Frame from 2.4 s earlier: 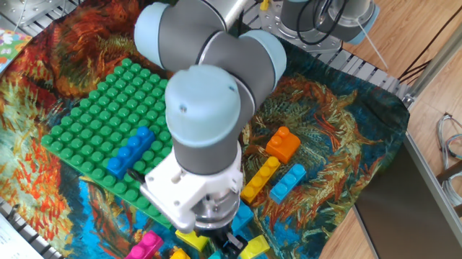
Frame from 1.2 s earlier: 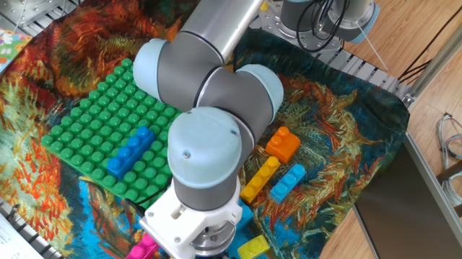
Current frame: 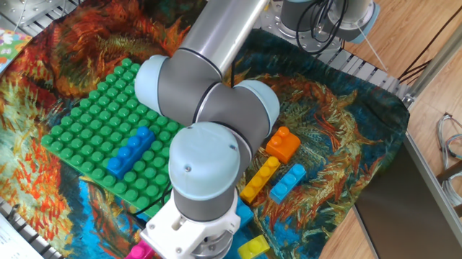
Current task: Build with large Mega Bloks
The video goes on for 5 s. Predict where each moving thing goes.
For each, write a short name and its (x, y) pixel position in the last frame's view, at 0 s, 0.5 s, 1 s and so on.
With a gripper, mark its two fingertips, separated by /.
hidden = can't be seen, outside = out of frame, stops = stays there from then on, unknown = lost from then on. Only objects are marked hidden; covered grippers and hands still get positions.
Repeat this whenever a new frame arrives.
teal four-stud block: hidden hidden hidden hidden (210, 256) (205, 250) (200, 243) (193, 235) (175, 219) (158, 202) (148, 189)
gripper: outside outside outside outside/(214, 256) (224, 255)/(216, 249) (218, 254)/(210, 249) (217, 235)/(209, 229) (210, 224)/(202, 219) (191, 207)/(183, 203) (172, 189)/(164, 185) (160, 170)/(153, 166)

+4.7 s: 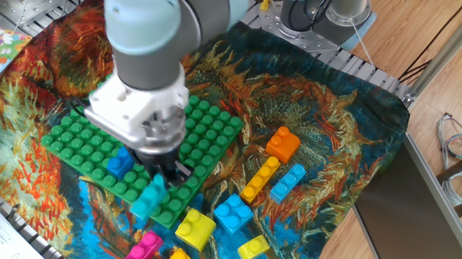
teal four-stud block: (151, 196) (145, 182) (136, 164) (130, 147) (128, 140) (126, 139) (124, 140) (124, 143) (124, 145) stops
gripper: (167, 185)/(160, 180) (159, 166)/(151, 162) (149, 158)/(142, 153) (142, 136)/(135, 133) (135, 128)/(128, 124) (135, 129)/(128, 125) (133, 132)/(126, 128) (133, 135)/(127, 132) (133, 137)/(127, 133) stops

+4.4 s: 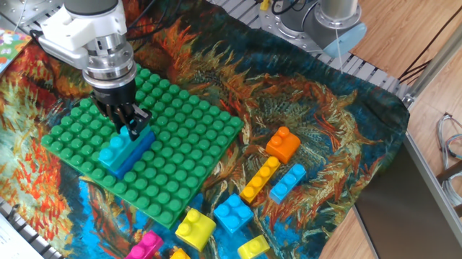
gripper: (133, 137)/(127, 134) (134, 138)/(127, 135) (134, 140)/(128, 137) (134, 141)/(127, 138) (134, 141)/(127, 138) (136, 140)/(119, 132) (136, 135)/(116, 128) (129, 131)/(120, 127) (129, 133)/(121, 130) (127, 136)/(119, 133) (128, 140)/(120, 137)

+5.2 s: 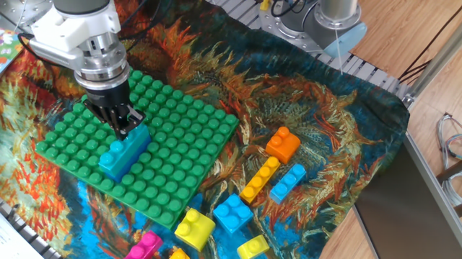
gripper: (128, 139)/(121, 136) (127, 137)/(120, 134) (125, 140)/(118, 137) (125, 140)/(118, 137) (126, 137)/(118, 134) (126, 129)/(119, 126) (132, 133)/(125, 130) (155, 137)/(148, 133) (179, 153)/(156, 141) (197, 165)/(167, 149) (219, 173)/(191, 156)

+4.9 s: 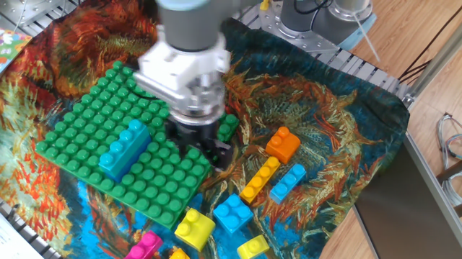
gripper: (215, 173)/(186, 156) (232, 173)/(202, 157) (254, 189)/(227, 172) (271, 196)/(244, 178) (284, 193)/(257, 176) (297, 184)/(270, 168) (303, 179)/(277, 163) (302, 185)/(276, 169) (299, 183)/(275, 167) (301, 190)/(279, 174) (296, 189)/(280, 177)

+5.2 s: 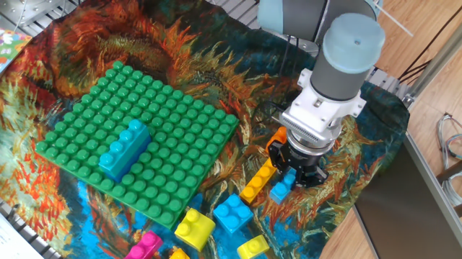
light blue three-stud block: (287, 183) (294, 182) (298, 178) (289, 168) (276, 157) (250, 151) (234, 150) (218, 149) (203, 149) (193, 149) (186, 147)
gripper: (291, 185)/(283, 180) (294, 181)/(294, 181) (300, 177)/(300, 177) (292, 164)/(291, 164) (278, 154)/(278, 154) (256, 149)/(255, 149) (239, 144)/(239, 144) (220, 146)/(220, 146) (202, 147)/(201, 147) (194, 146)/(193, 146) (180, 143)/(179, 143)

